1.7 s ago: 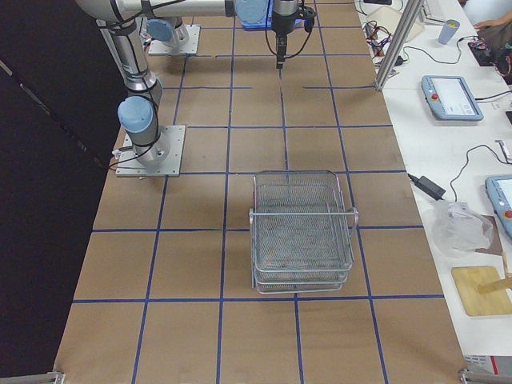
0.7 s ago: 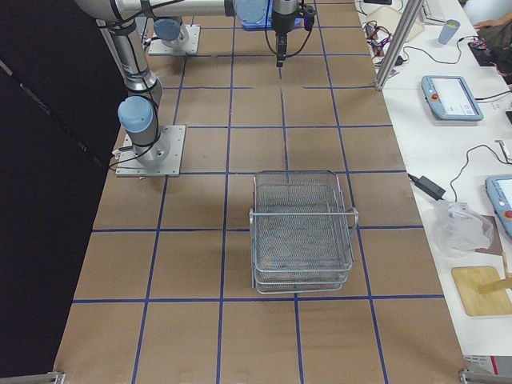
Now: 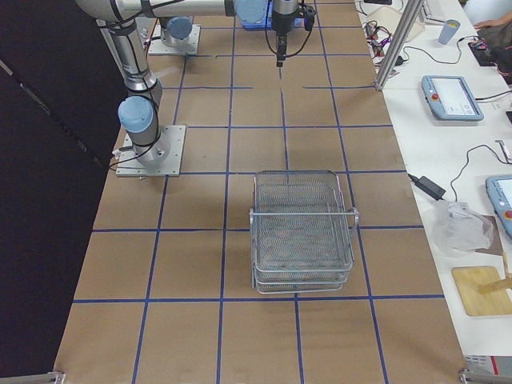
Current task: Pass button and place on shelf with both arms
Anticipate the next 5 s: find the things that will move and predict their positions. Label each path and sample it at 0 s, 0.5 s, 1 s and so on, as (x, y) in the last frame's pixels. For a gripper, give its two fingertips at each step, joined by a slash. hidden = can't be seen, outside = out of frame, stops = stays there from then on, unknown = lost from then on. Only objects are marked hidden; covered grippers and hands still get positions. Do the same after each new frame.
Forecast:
black gripper: (279, 66)/(280, 59) (279, 66)/(280, 59) (278, 66)/(279, 59) (280, 67)/(280, 60) (281, 67)/(281, 60) (284, 67)/(280, 59) (287, 66)/(278, 57) (291, 62)/(274, 55) (295, 57)/(270, 52) (291, 51)/(263, 49) (286, 48)/(259, 47)

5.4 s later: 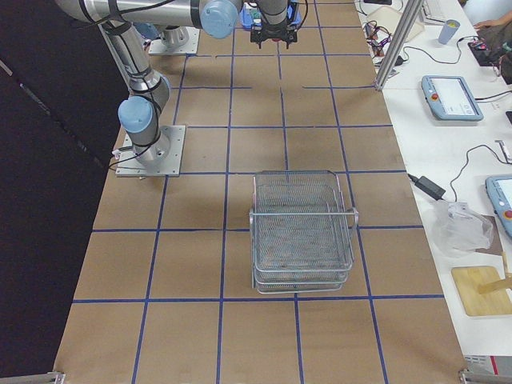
red push button: (276, 38) (276, 35) (276, 32) (276, 30) (276, 30) (276, 30) (277, 32) (280, 36) (287, 61) (300, 103) (304, 138)
black gripper: (287, 49)/(260, 48) (286, 42)/(260, 42) (285, 35)/(261, 36) (284, 32)/(262, 33) (284, 32)/(265, 33) (283, 31)/(268, 33) (284, 33)/(271, 35) (286, 37)/(273, 39) (294, 62)/(280, 64) (307, 105)/(293, 106) (312, 141)/(297, 141)

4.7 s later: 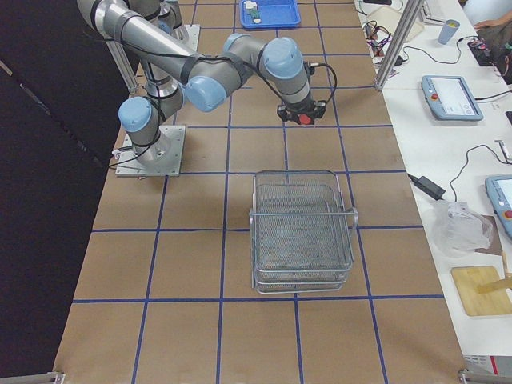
red push button: (305, 119) (304, 150) (304, 181) (305, 198) (306, 201) stops
black gripper: (312, 122)/(298, 122) (312, 154)/(297, 154) (311, 185)/(296, 185) (313, 201)/(293, 201) (315, 202)/(291, 201) (313, 188)/(290, 186) (310, 150)/(286, 147) (304, 115)/(283, 110) (297, 85)/(280, 77) (289, 54)/(278, 44) (287, 54)/(280, 45)

